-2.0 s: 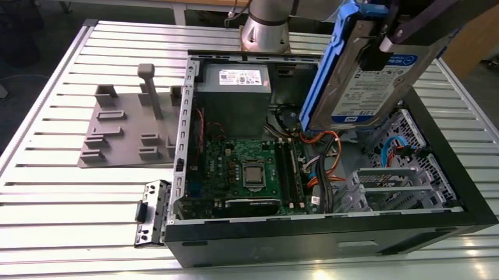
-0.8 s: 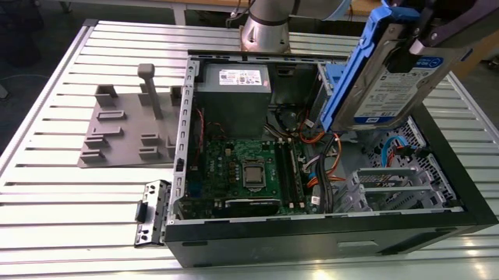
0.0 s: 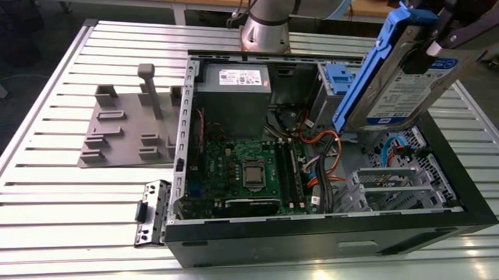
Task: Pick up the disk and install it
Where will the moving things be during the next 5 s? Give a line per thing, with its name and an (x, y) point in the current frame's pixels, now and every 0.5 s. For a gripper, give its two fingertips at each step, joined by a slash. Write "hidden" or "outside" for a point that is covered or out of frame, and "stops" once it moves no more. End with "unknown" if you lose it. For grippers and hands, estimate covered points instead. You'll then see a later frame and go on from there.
hard disk in blue caddy: (412, 72) (423, 72) (434, 73) (444, 75) (453, 76) (455, 80) (454, 80) (455, 81) (459, 86) (462, 92) (465, 96)
gripper: (396, 51)/(408, 68) (407, 52)/(420, 69) (418, 53)/(432, 70) (429, 54)/(444, 70) (439, 55)/(454, 72) (441, 60)/(456, 77) (441, 63)/(455, 81) (440, 62)/(452, 80) (445, 68)/(458, 88) (448, 73)/(461, 93) (449, 78)/(462, 98)

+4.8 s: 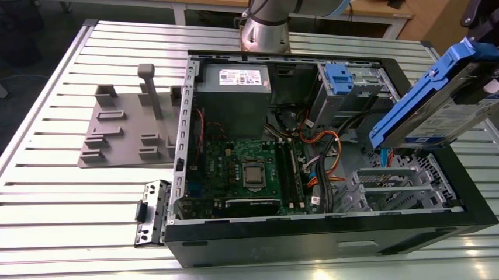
hard disk in blue caddy: (464, 95) (466, 97) (471, 102) (474, 112) (475, 128) (472, 136) (469, 143) (466, 150) (465, 152) (464, 152) (460, 152)
gripper: (449, 76)/(462, 96) (449, 80)/(462, 100) (456, 82)/(468, 103) (461, 92)/(475, 113) (464, 109)/(478, 132) (460, 118)/(473, 141) (458, 130)/(471, 153) (456, 133)/(469, 156) stops

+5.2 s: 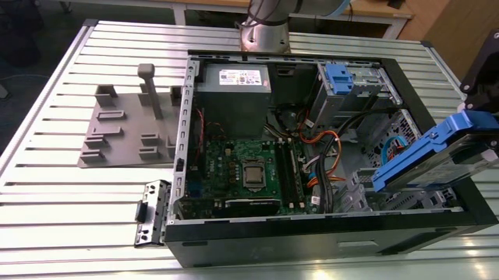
hard disk in blue caddy: (458, 152) (451, 150) (443, 150) (437, 151) (432, 152) (429, 155) (424, 159) (419, 162) (416, 164) stops
gripper: (450, 134)/(462, 157) (443, 131)/(454, 153) (435, 131)/(446, 152) (432, 134)/(442, 154) (428, 137)/(438, 158) (423, 142)/(432, 162) (420, 145)/(429, 165) (416, 149)/(424, 169) (412, 153)/(420, 173) stops

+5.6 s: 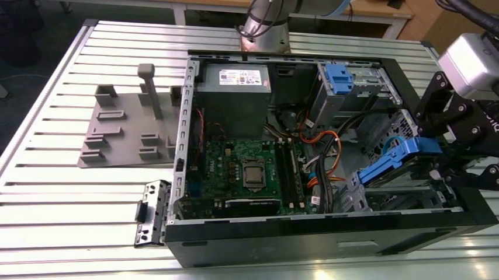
hard disk in blue caddy: (412, 166) (411, 166) (401, 170) (385, 178) (381, 190) stops
gripper: (410, 152)/(420, 176) (414, 148)/(425, 173) (421, 141)/(432, 167) (427, 135)/(439, 161) (428, 134)/(440, 160) (428, 136)/(438, 156) (427, 146)/(430, 152) (424, 153)/(424, 153) (432, 156)/(432, 156) (444, 157)/(444, 157) (450, 158)/(450, 158)

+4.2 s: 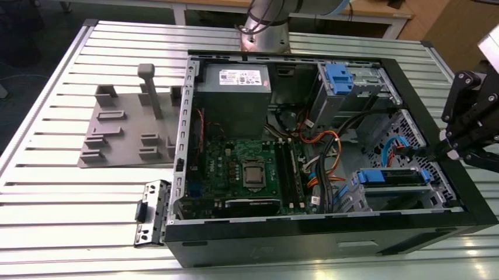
gripper: (436, 156)/(436, 156) (448, 157)/(448, 158) (449, 159)/(449, 159) (444, 163)/(444, 163) (444, 163)/(444, 164) (443, 164)/(444, 164) (441, 159)/(446, 168) (439, 155)/(448, 173) stops

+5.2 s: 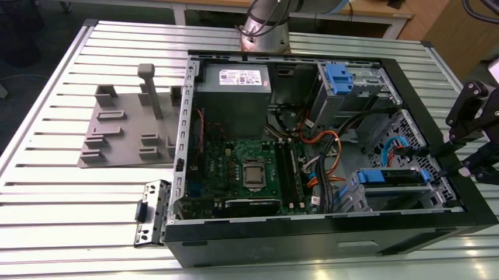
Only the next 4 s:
gripper: (440, 156)/(448, 173) (439, 153)/(447, 171) (436, 149)/(445, 166) (432, 147)/(440, 164) (428, 145)/(435, 161) stops

